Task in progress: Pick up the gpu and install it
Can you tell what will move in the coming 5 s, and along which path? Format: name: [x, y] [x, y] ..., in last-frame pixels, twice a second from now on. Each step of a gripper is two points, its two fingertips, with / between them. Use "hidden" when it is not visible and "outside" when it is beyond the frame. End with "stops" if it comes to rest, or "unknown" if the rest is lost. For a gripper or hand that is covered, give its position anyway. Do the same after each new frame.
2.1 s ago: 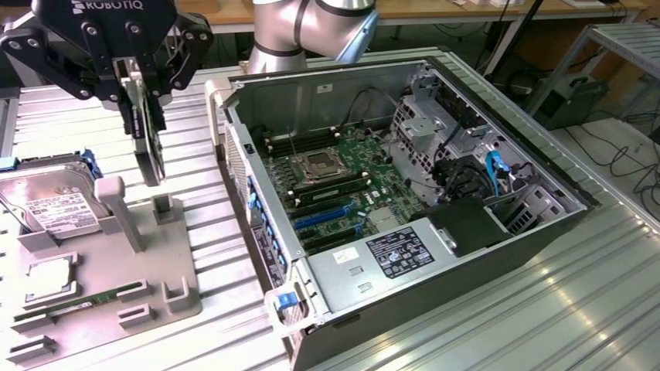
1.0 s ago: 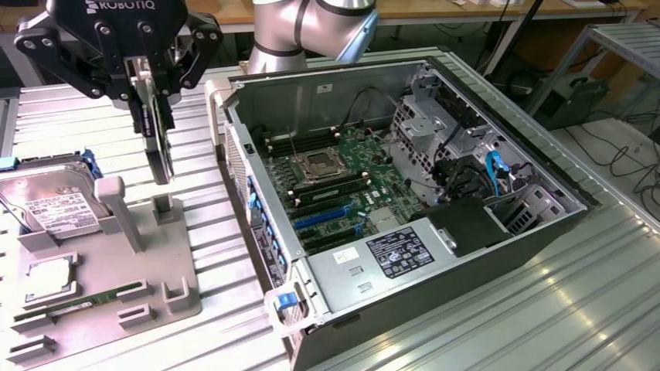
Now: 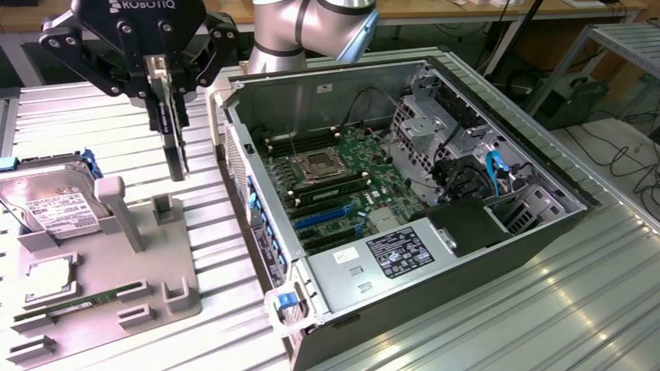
graphics card with fan: [169, 122] [174, 121] [180, 119] [186, 118] [193, 117] [201, 116] [209, 115] [217, 114] [225, 112] [233, 111] [241, 109]
gripper: [182, 125]/[162, 127] [186, 124]/[167, 127] [191, 123]/[171, 126] [195, 122]/[176, 125] [201, 122]/[181, 124] [207, 121]/[188, 123] [216, 119]/[198, 122] [224, 118]/[206, 120] [230, 117]/[212, 119] [239, 116]/[221, 118] [245, 114]/[228, 117]

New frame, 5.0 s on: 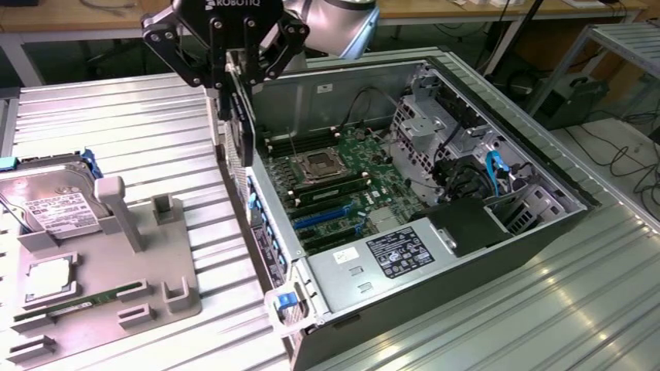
graphics card with fan: [241, 109] [248, 109] [254, 108] [261, 107] [265, 106] [270, 106] [275, 105] [282, 104] [301, 101] [326, 98] [356, 94]
gripper: [245, 114]/[228, 117] [251, 114]/[234, 116] [259, 112]/[242, 115] [263, 112]/[247, 114] [268, 111]/[251, 113] [273, 110]/[256, 113] [278, 109]/[261, 112] [283, 109]/[267, 111] [295, 107]/[279, 109] [331, 101]/[317, 103] [352, 98]/[339, 99]

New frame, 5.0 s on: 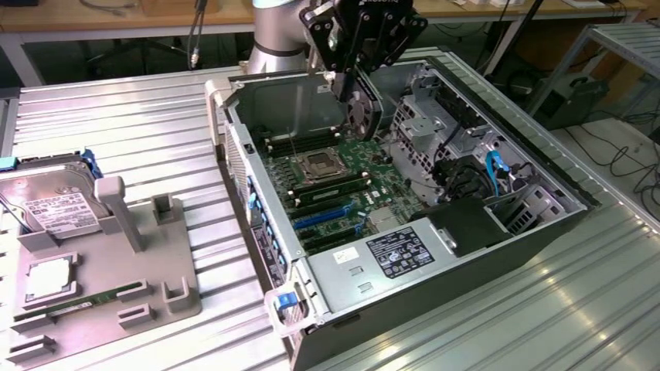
graphics card with fan: [356, 94] [363, 93] [366, 92] [368, 91] [371, 91] [374, 91] [377, 90] [379, 90] [382, 89] [386, 88] [388, 88]
gripper: [352, 98]/[339, 99] [361, 96]/[348, 98] [364, 96]/[351, 98] [366, 95]/[353, 97] [369, 95]/[356, 97] [372, 94]/[359, 96] [375, 94]/[362, 96] [377, 94]/[365, 95] [380, 93]/[367, 95] [383, 93]/[370, 94] [386, 92]/[374, 94]

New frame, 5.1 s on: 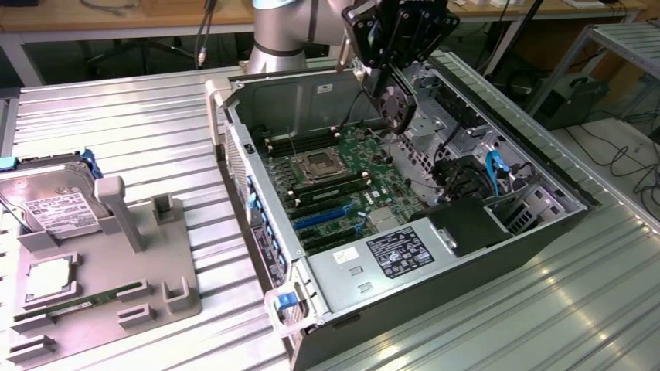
graphics card with fan: [389, 88] [392, 87] [395, 87] [397, 87] [401, 86] [403, 85] [406, 85] [408, 85] [411, 84] [414, 83] [417, 83]
gripper: [387, 92]/[374, 94] [390, 92]/[378, 93] [392, 91]/[380, 93] [395, 91]/[383, 92] [398, 90]/[386, 92] [401, 90]/[389, 92] [404, 90]/[392, 91] [406, 89]/[395, 91] [409, 89]/[398, 90] [412, 88]/[401, 90] [414, 88]/[403, 89]

